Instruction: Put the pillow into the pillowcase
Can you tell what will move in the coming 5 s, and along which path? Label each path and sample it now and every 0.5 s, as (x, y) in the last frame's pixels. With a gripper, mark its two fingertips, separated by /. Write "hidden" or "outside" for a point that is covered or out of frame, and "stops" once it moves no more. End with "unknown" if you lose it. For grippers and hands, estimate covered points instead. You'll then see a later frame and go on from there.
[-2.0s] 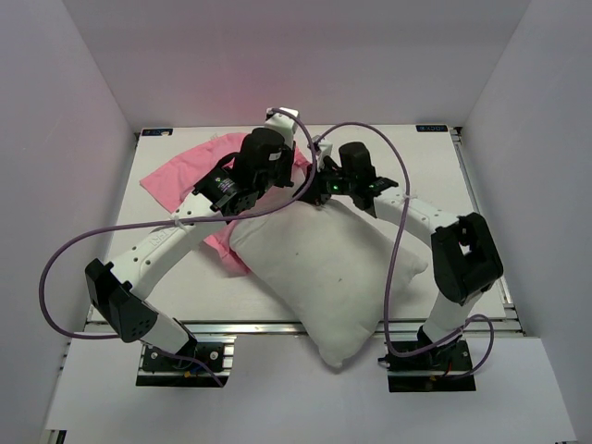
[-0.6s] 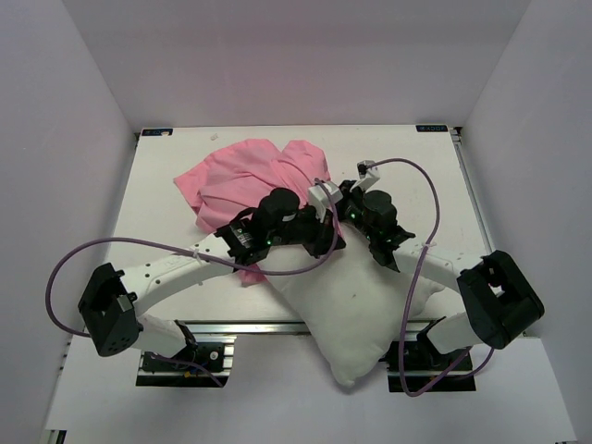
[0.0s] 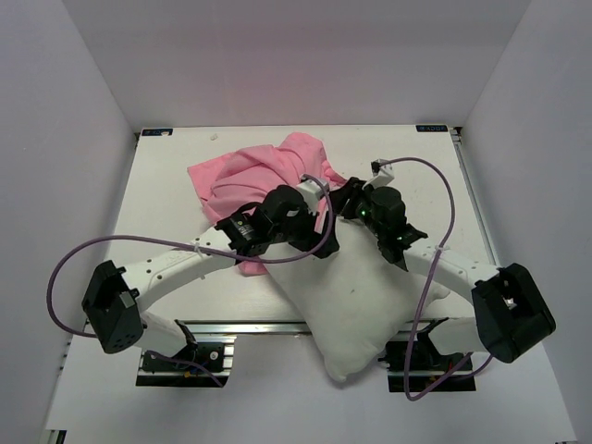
white pillow: (344, 276) (345, 272) (347, 270) (349, 268) (348, 260) (343, 250) (336, 240) (335, 251) stops
pink pillowcase: (262, 190) (261, 187) (264, 185) (267, 184) (269, 180) (244, 207) (208, 248) (213, 267) (208, 267) (203, 265) (201, 260)
robot's left gripper: (313, 235)/(339, 248) (236, 239)/(267, 234) (230, 271)/(254, 262) (241, 267)/(262, 260) (261, 243)/(261, 243) (289, 233)/(289, 233) (281, 261)/(301, 262) (258, 202)/(288, 202) (238, 196)/(269, 196) (235, 206)/(255, 207) (246, 193)/(246, 193)
robot's right gripper: (327, 192)/(340, 194) (341, 192)/(370, 190) (287, 257)/(310, 233) (288, 261)/(301, 247) (299, 235)/(299, 235) (305, 184)/(305, 184) (293, 233)/(309, 226) (311, 244)/(338, 229) (334, 185)/(363, 177) (302, 185)/(318, 170) (291, 211)/(298, 198)

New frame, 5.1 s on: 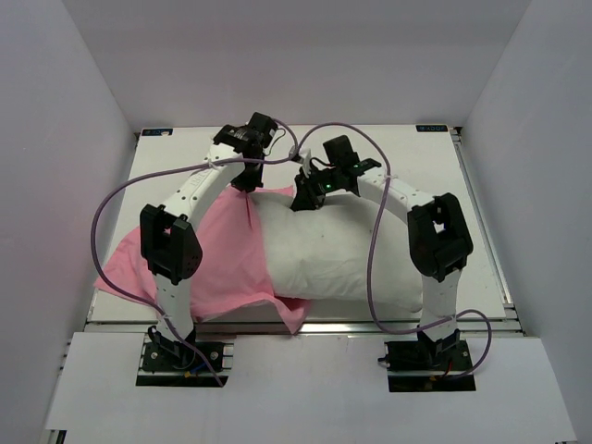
white pillow: (333, 250) (331, 262) (331, 265) (330, 266) (330, 261) (332, 249) (343, 254) (351, 255) (365, 257) (367, 256) (381, 239)
pink pillowcase: (201, 259) (202, 267) (204, 271) (202, 270) (205, 253) (232, 201) (262, 181) (270, 180) (275, 181) (274, 180) (283, 176)
robot's left gripper: (245, 191)/(245, 191) (241, 181)/(272, 189) (218, 207)/(252, 212) (234, 211)/(254, 215) (254, 182)/(254, 182) (301, 168)/(301, 168) (324, 218)/(324, 218) (344, 218)/(344, 218) (335, 211)/(355, 222) (324, 202)/(351, 216) (250, 199)/(284, 199)
robot's right gripper: (290, 209)/(292, 206) (294, 213)/(294, 213) (295, 217)/(295, 217) (294, 221)/(294, 221) (297, 212)/(297, 212) (303, 187)/(303, 187) (322, 188)/(322, 188) (341, 194)/(341, 194) (350, 197)/(381, 201) (349, 194)/(383, 194) (356, 207)/(391, 199)

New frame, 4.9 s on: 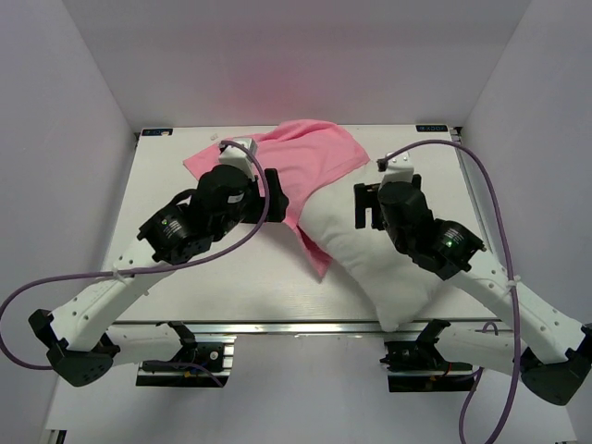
white pillow: (381, 239) (382, 244) (381, 243) (376, 239) (352, 219) (329, 201) (343, 226) (357, 250) (358, 253) (354, 255) (350, 254)
pink pillowcase: (283, 176) (278, 177) (278, 177) (279, 172) (259, 170) (224, 186) (230, 205) (236, 224) (236, 225) (233, 225) (233, 218)
robot's left gripper: (252, 197)/(286, 198) (235, 260)/(265, 257) (262, 257)/(288, 256) (288, 243)/(298, 243) (321, 221)/(321, 221) (327, 226)/(327, 226) (307, 237)/(331, 244) (283, 190)/(317, 196) (286, 194)/(302, 201) (295, 190)/(295, 190) (319, 179)/(319, 179)
robot's right gripper: (359, 205)/(394, 199) (321, 252)/(343, 229) (338, 239)/(338, 239) (331, 228)/(331, 228) (331, 183)/(331, 183) (332, 167)/(332, 167) (324, 227)/(331, 223) (322, 252)/(348, 238) (344, 230)/(373, 224) (322, 228)/(335, 220) (328, 208)/(328, 208)

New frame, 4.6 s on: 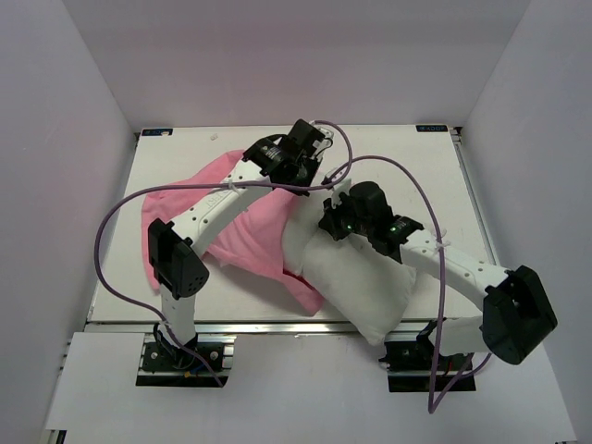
white pillow: (350, 255) (350, 254) (350, 252) (350, 249) (352, 247) (352, 245) (345, 236) (331, 218) (316, 212) (320, 233) (322, 237)
pink pillowcase: (231, 224) (234, 216) (236, 208) (238, 202) (241, 198) (241, 196) (239, 192) (227, 204) (211, 249) (213, 265) (211, 265)
robot's left gripper: (301, 190)/(301, 190) (329, 179)/(329, 179) (334, 220)/(334, 220) (303, 199)/(331, 205) (254, 239)/(282, 239) (269, 274)/(293, 270) (285, 265)/(285, 265) (314, 242)/(314, 242) (309, 268)/(319, 270) (276, 210)/(306, 212) (238, 172)/(268, 167)
robot's right gripper: (320, 223)/(320, 223) (328, 206)/(328, 206) (315, 218)/(315, 218) (313, 212)/(339, 204) (316, 260)/(335, 237) (308, 265)/(326, 244) (314, 246)/(314, 246) (304, 191)/(304, 191) (304, 191)/(304, 191) (303, 235)/(331, 224) (330, 175)/(358, 169)

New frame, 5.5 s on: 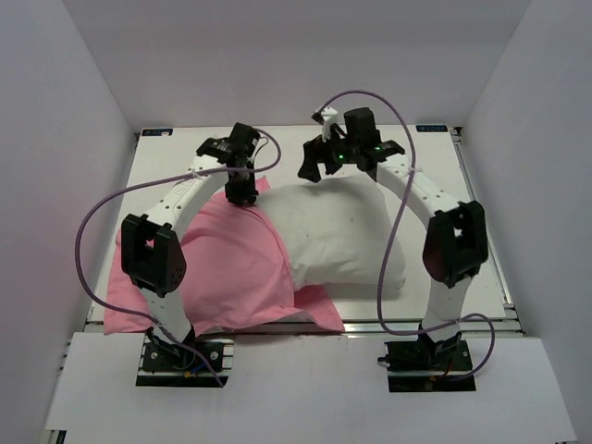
white pillow: (322, 237) (322, 246) (334, 194) (325, 218) (319, 234) (319, 235) (320, 235) (319, 235) (317, 236) stops
pink pillowcase: (209, 265) (211, 270) (219, 231) (212, 226) (206, 224) (202, 223) (202, 223) (201, 222) (196, 219) (194, 219) (198, 224)
robot's left gripper: (244, 204)/(251, 204) (250, 198)/(250, 198) (261, 166)/(261, 166) (252, 191)/(269, 191) (235, 165)/(263, 167) (256, 180)/(279, 186) (247, 168)/(255, 169) (272, 174)/(272, 174) (319, 181)/(319, 181) (252, 186)/(288, 190) (249, 200)/(250, 200)
robot's right gripper: (299, 174)/(317, 161) (292, 209)/(292, 209) (311, 150)/(311, 150) (311, 225)/(311, 225) (303, 235)/(303, 235) (305, 238)/(305, 238) (306, 241)/(306, 241) (306, 239)/(306, 239) (300, 218)/(300, 218) (307, 245)/(307, 245) (303, 253)/(310, 245)

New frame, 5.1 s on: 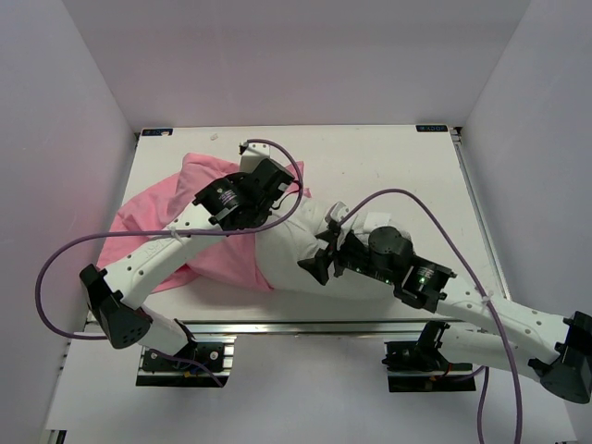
white pillow: (318, 241) (317, 242) (317, 242) (315, 242) (316, 241) (316, 240) (316, 239) (317, 239) (320, 239) (329, 239) (333, 239)
pink pillowcase: (199, 226) (197, 226) (195, 225) (193, 224) (192, 223) (191, 221) (192, 220) (194, 219) (200, 226) (215, 216) (227, 215)
robot's left gripper: (250, 201)/(250, 201) (247, 202)/(247, 202) (230, 200)/(256, 200) (231, 199)/(265, 202) (218, 210)/(255, 212) (236, 225)/(265, 230) (235, 223)/(240, 224) (255, 205)/(255, 205) (289, 205)/(289, 205) (320, 216)/(320, 216) (328, 238)/(328, 238)
robot's right gripper: (298, 260)/(314, 237) (277, 242)/(292, 212) (274, 228)/(274, 228) (276, 231)/(276, 231) (279, 225)/(279, 225) (278, 225)/(278, 225) (278, 224)/(278, 224) (279, 219)/(279, 219) (279, 200)/(279, 200) (291, 193)/(291, 193) (318, 188)/(318, 188)

